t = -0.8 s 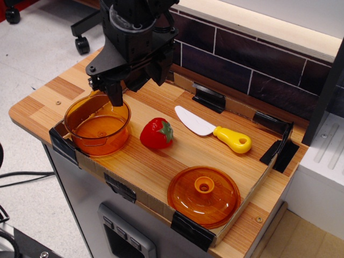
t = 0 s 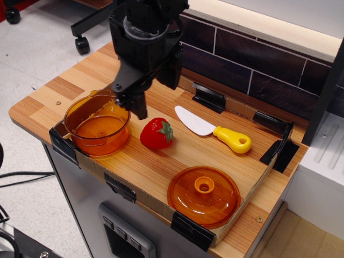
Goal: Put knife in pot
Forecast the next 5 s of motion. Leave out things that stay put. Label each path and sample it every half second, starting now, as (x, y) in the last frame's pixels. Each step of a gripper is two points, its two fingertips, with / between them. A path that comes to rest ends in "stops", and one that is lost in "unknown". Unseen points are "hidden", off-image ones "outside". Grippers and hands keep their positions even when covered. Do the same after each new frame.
toy knife with yellow handle: (213, 130) (213, 130) (213, 130) (213, 130) (212, 131) (212, 131) (209, 127) (187, 113) (149, 103) (119, 107) (102, 111)
black robot gripper: (142, 118)/(174, 88) (182, 128)/(206, 98) (223, 138)/(239, 108) (237, 146)/(250, 118) (235, 153)/(249, 126) (235, 157)/(248, 132) (231, 155)/(243, 136) (207, 144)/(222, 124) (169, 133)/(186, 113) (138, 134)/(156, 113) (117, 137)/(137, 114)

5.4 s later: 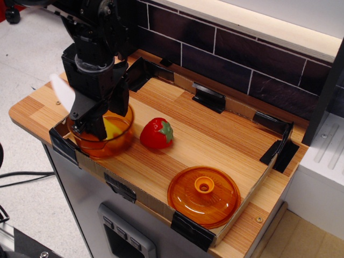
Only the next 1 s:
toy knife with yellow handle: (88, 113) (99, 121) (106, 125)
transparent orange pot: (101, 126) (106, 130) (110, 132)
black robot gripper: (101, 139)/(122, 115) (97, 115)/(119, 84) (95, 102)/(117, 66)

